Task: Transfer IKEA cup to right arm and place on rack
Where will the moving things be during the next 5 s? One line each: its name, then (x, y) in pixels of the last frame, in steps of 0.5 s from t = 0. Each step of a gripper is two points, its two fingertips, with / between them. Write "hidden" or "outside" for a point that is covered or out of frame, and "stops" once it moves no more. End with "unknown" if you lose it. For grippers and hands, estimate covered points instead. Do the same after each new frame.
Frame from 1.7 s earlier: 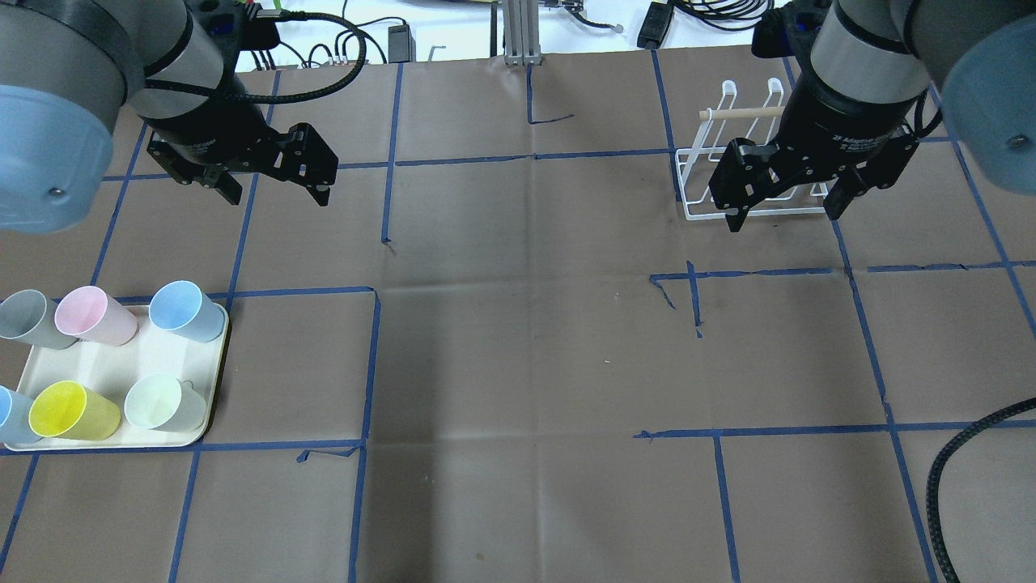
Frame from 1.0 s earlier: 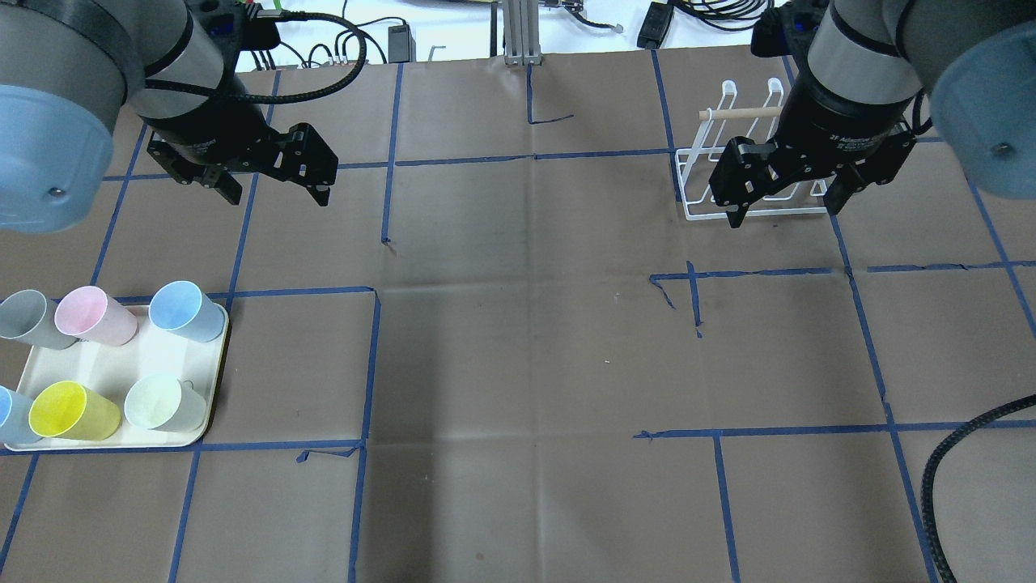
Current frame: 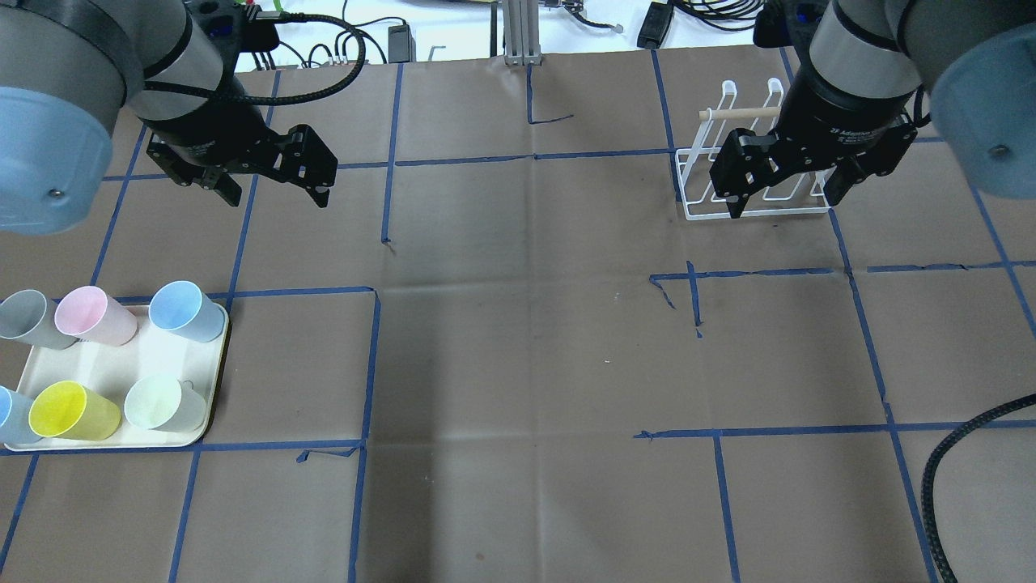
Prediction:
light blue cup: (186, 311) (186, 311) (186, 311) (186, 311) (186, 311) (186, 311) (186, 311) (187, 312) (182, 312) (157, 282) (146, 214)
robot's left gripper: (242, 201)/(322, 201) (205, 227)/(283, 226) (116, 274)/(189, 273) (109, 280)/(177, 279) (150, 284)/(210, 283) (175, 306)/(232, 304) (176, 314)/(232, 311) (173, 315)/(224, 313) (197, 314)/(202, 313) (176, 291)/(177, 291) (147, 203)/(149, 203)

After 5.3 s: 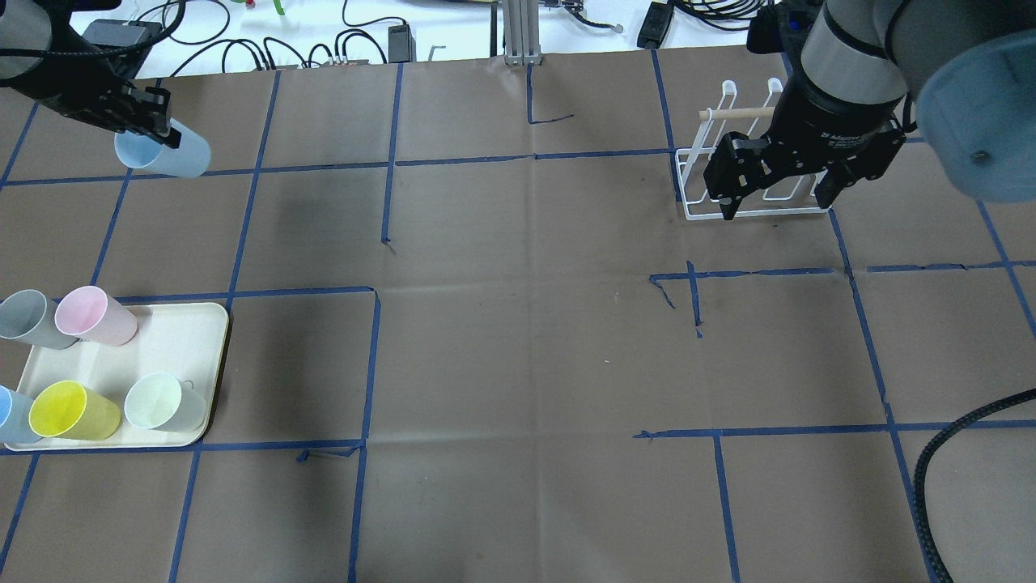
light blue cup: (163, 149) (269, 107) (375, 64) (456, 98) (519, 127) (532, 132) stops
robot's left gripper: (175, 142)/(176, 142) (265, 66)/(266, 66) (377, 57)/(378, 58) (453, 122)/(454, 123) (510, 154)/(511, 156) (524, 161)/(525, 162) stops
robot's right gripper: (726, 211)/(812, 202) (668, 160)/(744, 169) (638, 115)/(685, 170) (650, 115)/(662, 192) (645, 110)/(647, 190) (642, 122)/(644, 200) (621, 147)/(627, 222) (602, 139)/(610, 213) (569, 120)/(580, 194) (558, 114)/(569, 188) (548, 103)/(560, 176)

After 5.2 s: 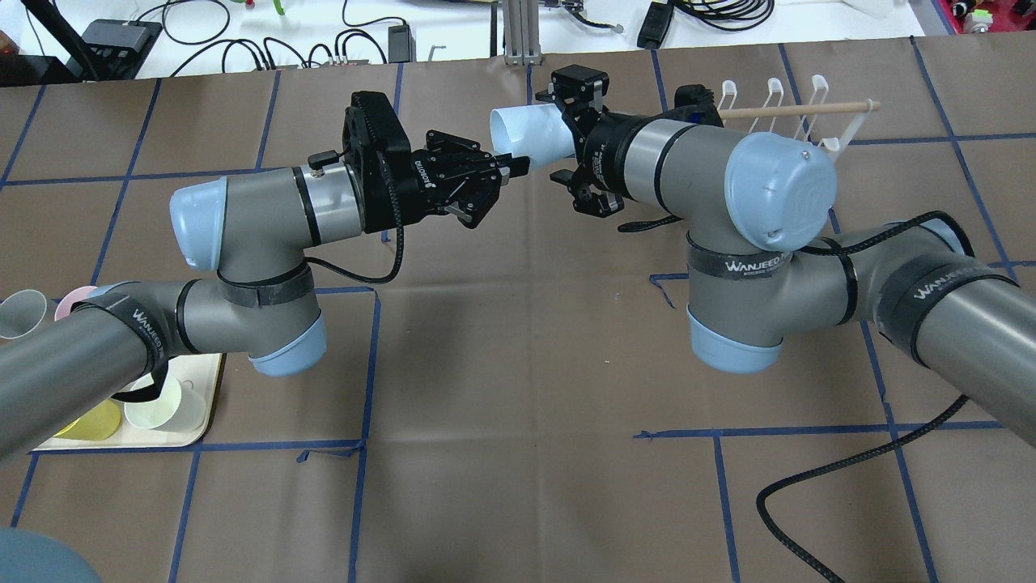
light blue cup: (533, 133) (533, 133) (533, 134) (533, 134) (533, 134) (533, 134) (534, 133) (573, 105) (648, 75) (718, 48) (743, 28)
robot's left gripper: (526, 162)/(527, 163) (527, 161)/(528, 163) (527, 161)/(528, 163) (526, 160)/(527, 162) (524, 154)/(527, 158) (512, 141)/(528, 161) (463, 136)/(491, 168) (405, 120)/(440, 152) (368, 101)/(417, 119) (319, 152)/(383, 158) (269, 202)/(343, 204)
robot's right gripper: (544, 99)/(556, 172) (535, 95)/(547, 168) (532, 98)/(544, 164) (531, 106)/(540, 158) (531, 105)/(540, 158) (530, 104)/(540, 157) (531, 101)/(541, 154) (564, 69)/(583, 117) (632, 52)/(671, 73) (701, 16)/(746, 21) outside

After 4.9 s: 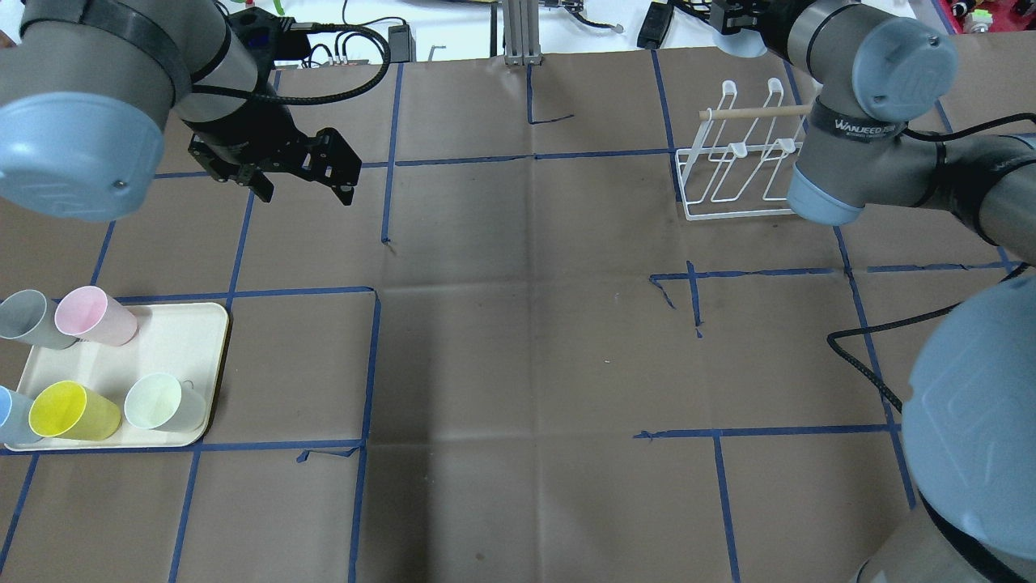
light blue cup: (741, 28) (749, 34) (747, 50) (740, 62) (733, 70) (724, 89) (718, 105) (720, 104) hidden hidden hidden
pale whitish cup: (163, 403) (163, 403) (163, 403) (163, 403) (163, 403) (163, 403) (163, 404) (163, 405) (138, 365) (101, 307) (125, 230)
robot's left gripper: (274, 197)/(347, 199) (245, 231)/(323, 232) (161, 303)/(237, 299) (78, 358)/(153, 356) (100, 376)/(170, 373) (138, 387)/(202, 384) (153, 398)/(214, 395) (160, 404)/(203, 403) (170, 396)/(172, 396) (122, 340)/(124, 340) (107, 217)/(109, 217)
robot's right gripper: outside (728, 11)/(773, 3) (725, 43)/(769, 36) (719, 44)/(763, 38) (709, 58)/(752, 52) (701, 68)/(758, 59) (699, 48)/(759, 38) (688, 11)/(754, 5) (599, 12)/(659, 33) (567, 39)/(604, 97) (562, 65)/(581, 135)

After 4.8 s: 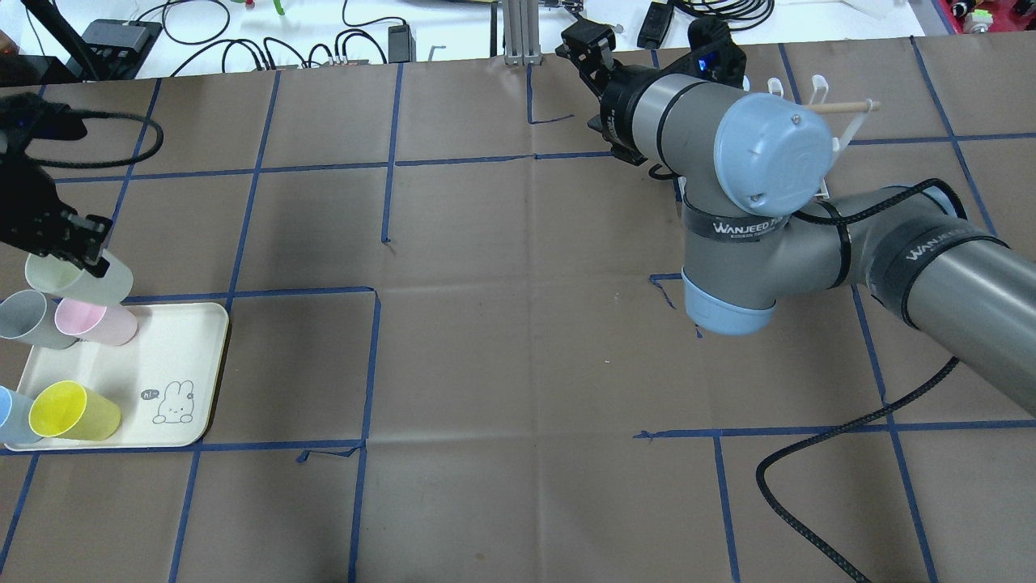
pale whitish cup: (79, 274) (187, 172) (295, 69) (397, 54) (443, 94) (476, 112) (496, 118) stops
robot's left gripper: (100, 271)/(102, 272) (168, 156)/(169, 157) (297, 63)/(298, 64) (399, 67)/(400, 68) (442, 122)/(443, 123) (480, 143)/(481, 144) (492, 145)/(492, 146) stops
robot's right gripper: (565, 52)/(592, 119) (560, 72)/(576, 143) (557, 78)/(573, 149) (546, 83)/(564, 153) (541, 79)/(557, 151) (545, 88)/(555, 161) (542, 69)/(550, 144) (538, 71)/(546, 146) (523, 82)/(534, 155) (507, 81)/(520, 154) (493, 75)/(505, 149)

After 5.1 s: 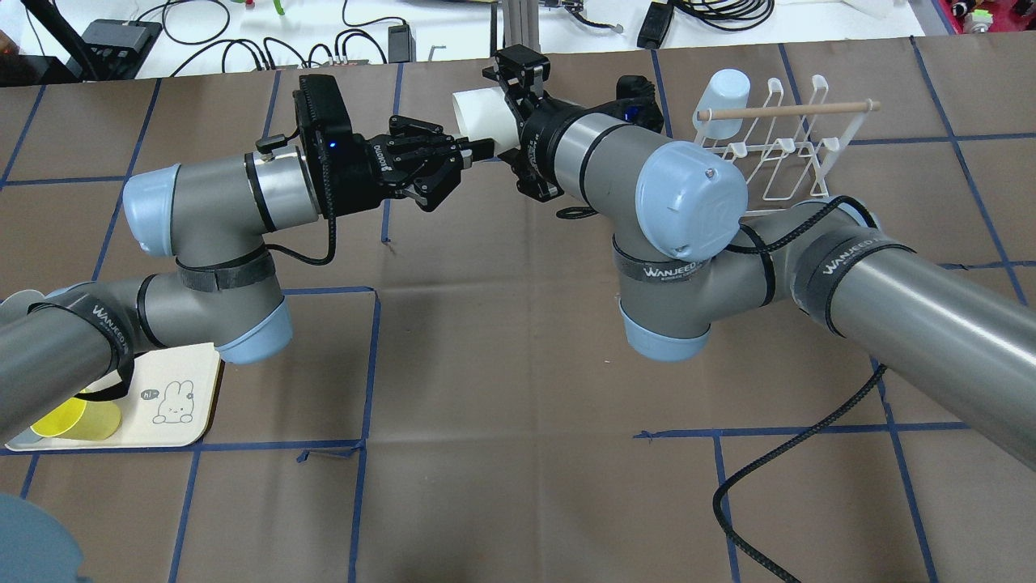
pale whitish cup: (499, 118) (497, 118) (496, 118) (494, 118) (492, 118) (492, 117) (499, 112) (564, 75) (633, 42) (731, 39) (810, 33)
robot's left gripper: (492, 144)/(493, 145) (492, 144)/(493, 146) (492, 143)/(493, 144) (484, 132)/(491, 141) (465, 115)/(488, 141) (453, 109)/(483, 142) (410, 98)/(441, 132) (376, 87)/(405, 118) (335, 66)/(377, 79) (321, 81)/(374, 79) (306, 135)/(369, 134)
robot's right gripper: (493, 75)/(505, 149) (491, 78)/(502, 145) (488, 84)/(498, 139) (487, 84)/(497, 138) (486, 84)/(497, 138) (486, 82)/(496, 137) (490, 78)/(500, 132) (540, 47)/(548, 102) outside/(642, 51) (717, 1)/(751, 29) (801, 6)/(847, 6)

